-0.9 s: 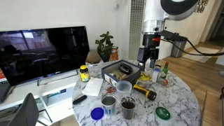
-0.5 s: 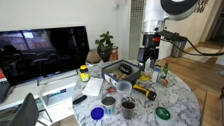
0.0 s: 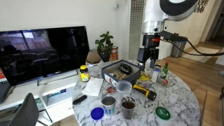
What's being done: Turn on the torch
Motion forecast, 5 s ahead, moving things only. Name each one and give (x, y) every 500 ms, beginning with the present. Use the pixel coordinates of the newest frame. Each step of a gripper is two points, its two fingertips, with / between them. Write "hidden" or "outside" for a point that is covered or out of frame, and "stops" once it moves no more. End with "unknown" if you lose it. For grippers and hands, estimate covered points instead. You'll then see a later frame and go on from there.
gripper: (151, 68)/(143, 71) (154, 73)/(147, 75) (150, 80)/(144, 83) (149, 80)/(144, 84) (150, 82)/(146, 85) (147, 86)/(146, 87) (147, 88)/(147, 88) stops

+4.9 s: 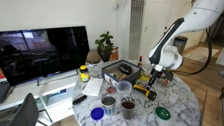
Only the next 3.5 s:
gripper: (148, 89)/(148, 89) (148, 90)/(148, 90) (147, 90)/(147, 90) (147, 90)/(147, 90) (147, 90)/(147, 90) (145, 88)/(145, 88) (146, 85)/(144, 87) (157, 83)/(155, 87)

